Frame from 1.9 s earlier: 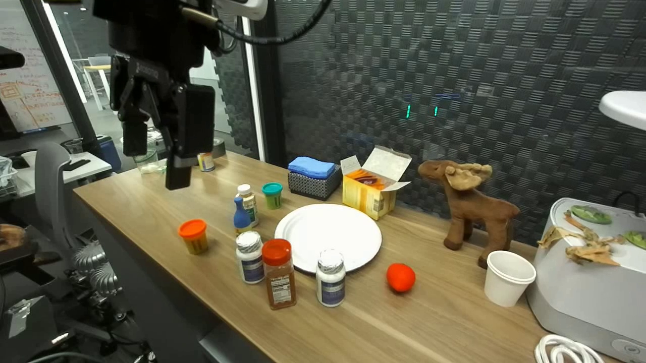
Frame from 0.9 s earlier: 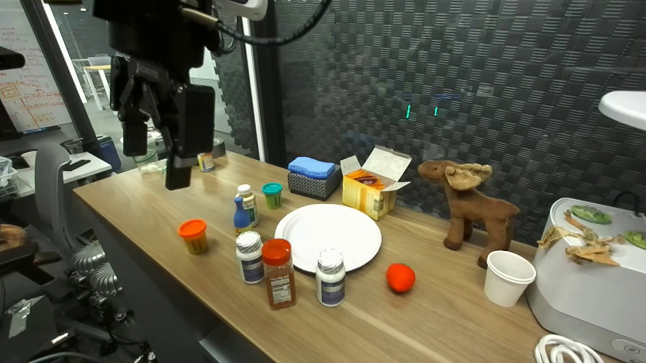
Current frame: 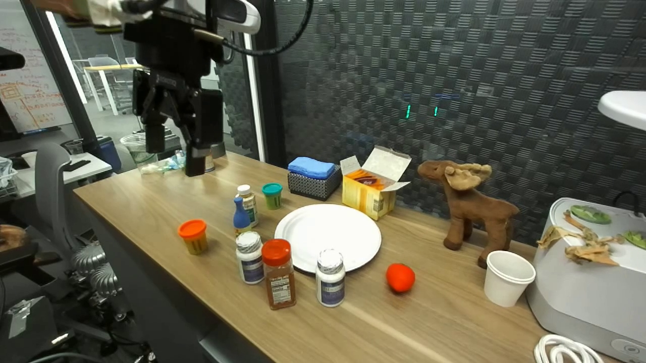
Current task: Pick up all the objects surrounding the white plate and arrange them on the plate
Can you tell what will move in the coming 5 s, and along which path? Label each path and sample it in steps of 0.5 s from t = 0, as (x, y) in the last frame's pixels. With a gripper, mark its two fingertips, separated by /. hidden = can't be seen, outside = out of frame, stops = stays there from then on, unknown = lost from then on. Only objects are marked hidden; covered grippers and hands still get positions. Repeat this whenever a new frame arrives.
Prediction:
green tub with teal lid: (273, 196) (273, 196) (273, 196) (273, 196) (273, 196) (273, 196) (272, 196) (276, 189) (296, 177) (323, 190) (331, 208)
gripper: (196, 174)/(158, 153) (223, 148)/(193, 139) (247, 158)/(217, 155) (272, 164)/(242, 160) (280, 183)/(252, 177) (286, 192)/(258, 185) (282, 193)/(264, 188) (280, 192)/(264, 188) (304, 169)/(288, 165) (334, 189)/(316, 184) (341, 209)/(324, 201)

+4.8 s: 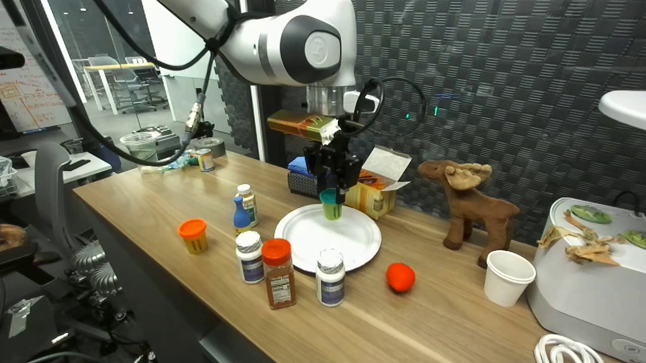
green tub with teal lid: (331, 204) (332, 215) stops
white bottle with green label: (247, 206) (247, 206) (247, 206) (247, 206) (247, 206) (247, 206) (248, 205) (259, 201) (290, 197) (317, 205) (336, 222)
gripper: (340, 203)/(323, 196) (342, 213)/(324, 205) (332, 195)/(303, 183) (271, 175)/(239, 168) (252, 190)/(216, 184) (256, 196)/(226, 191) (251, 195)/(239, 194) (258, 182)/(247, 181) (290, 170)/(279, 168) (316, 195)/(306, 190) (338, 209)/(328, 203)

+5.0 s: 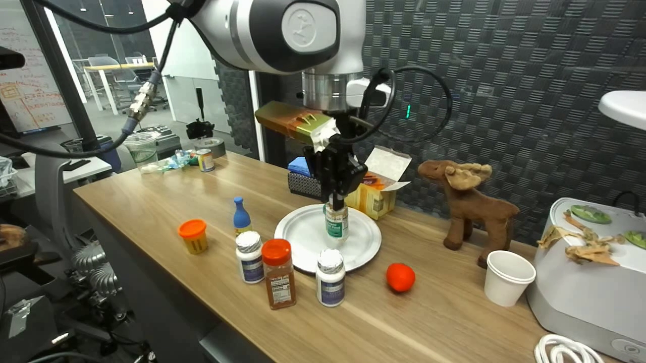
white bottle with green label: (336, 222) (359, 221) stops
white bottle with blue label: (330, 278) (330, 278) (330, 278) (330, 278) (330, 278) (330, 278) (330, 278) (330, 278) (329, 276) (328, 275) (330, 256)
gripper: (338, 209)/(328, 203) (362, 213)/(352, 206) (364, 211)/(354, 204) (368, 209)/(340, 193) (349, 191)/(320, 173) (329, 212)/(302, 187) (339, 250)/(315, 215) (337, 269)/(315, 230) (343, 283)/(322, 245) (339, 275)/(330, 255) (341, 255)/(333, 237)

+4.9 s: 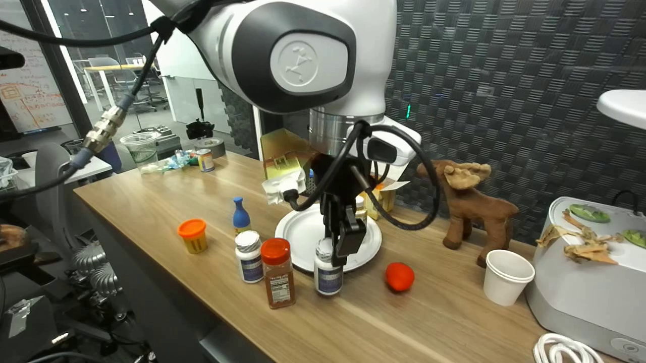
white bottle with blue label: (329, 267) (331, 225) (335, 226) (345, 232) (345, 233) stops
gripper: (339, 265)/(331, 247) (342, 219)/(333, 205) (346, 222)/(336, 209) (356, 227)/(345, 215) (355, 226)/(342, 215) (358, 230)/(344, 220) (362, 230)/(336, 216) (329, 221)/(306, 199) (302, 237)/(288, 206) (289, 261)/(280, 224) (284, 274)/(278, 235)

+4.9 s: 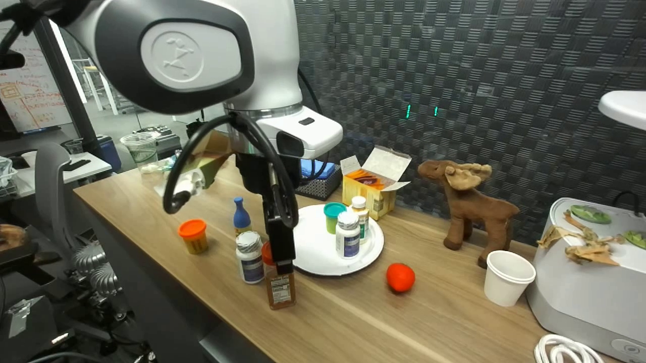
spice jar with red lid: (280, 274) (278, 274) (279, 265) (287, 233) (306, 221) (322, 231) (323, 234) stops
gripper: (286, 271)/(279, 233) (277, 279)/(274, 250) (274, 268)/(273, 247) (284, 219)/(279, 204) (307, 215)/(297, 203) (326, 226)/(315, 213) (328, 235)/(317, 221) (331, 232)/(312, 210) (291, 213)/(274, 187) (259, 244)/(250, 213) (257, 264)/(249, 231)

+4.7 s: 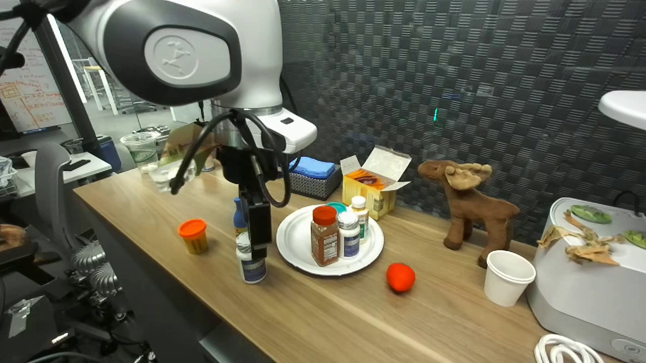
white bottle with blue label: (250, 257) (251, 256) (251, 256) (258, 245) (276, 216) (296, 212) (312, 218) (322, 220) (326, 222) stops
gripper: (259, 256)/(250, 224) (255, 264)/(246, 232) (251, 259)/(246, 241) (252, 242)/(248, 229) (272, 204)/(266, 193) (300, 202)/(290, 193) (317, 216)/(307, 207) (328, 213)/(317, 204) (333, 221)/(321, 212) (336, 216)/(323, 208) (339, 214)/(320, 205)

